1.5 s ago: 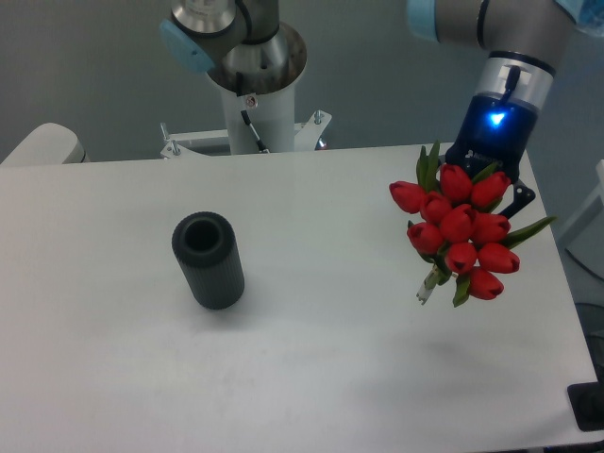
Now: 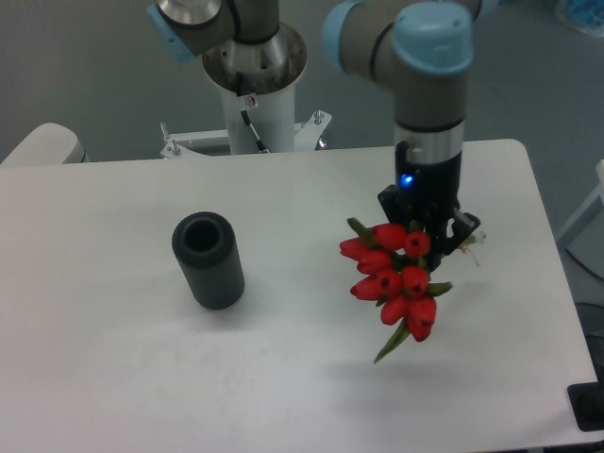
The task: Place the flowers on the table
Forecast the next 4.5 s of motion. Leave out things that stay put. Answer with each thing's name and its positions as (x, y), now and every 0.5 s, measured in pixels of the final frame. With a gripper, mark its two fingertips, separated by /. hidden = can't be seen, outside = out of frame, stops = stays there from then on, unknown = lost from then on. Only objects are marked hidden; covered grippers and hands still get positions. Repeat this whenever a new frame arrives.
red tulip bouquet: (400, 274) (387, 297) (373, 320) (370, 335) (369, 346) stops
gripper: (435, 267)/(417, 258) (416, 278)/(401, 268) (397, 316)/(385, 303) (394, 332)/(383, 319) (393, 339)/(377, 322) (416, 354)/(383, 317) (457, 333)/(421, 290) (513, 296)/(479, 251) (546, 266)/(511, 224) (549, 261)/(514, 219)

